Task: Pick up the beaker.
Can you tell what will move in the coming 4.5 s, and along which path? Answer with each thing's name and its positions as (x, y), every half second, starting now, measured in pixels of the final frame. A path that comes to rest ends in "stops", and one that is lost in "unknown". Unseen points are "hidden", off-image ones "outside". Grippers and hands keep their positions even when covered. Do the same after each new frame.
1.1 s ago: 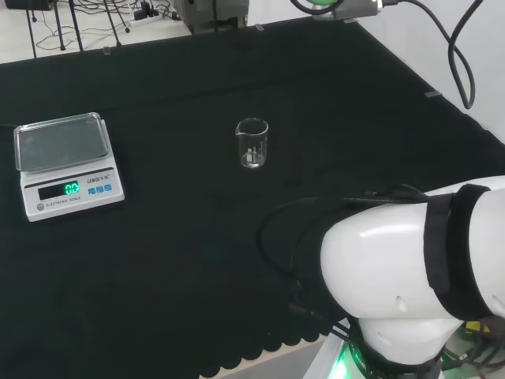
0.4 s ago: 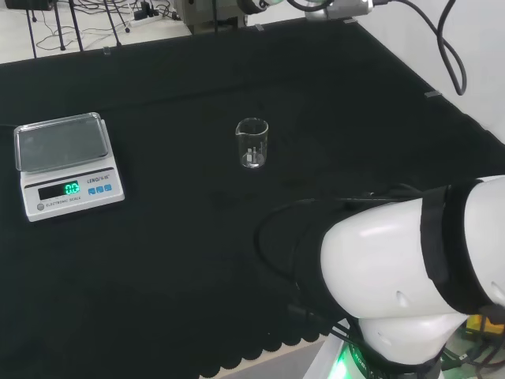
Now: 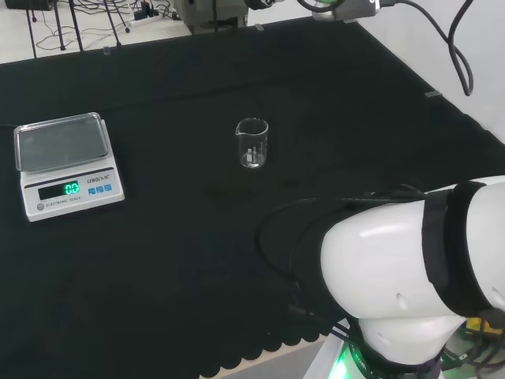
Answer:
robot's hand: outside (259, 6) (241, 45) (235, 54) (235, 98) (235, 116) (238, 124) (241, 128) (248, 137) (244, 141)

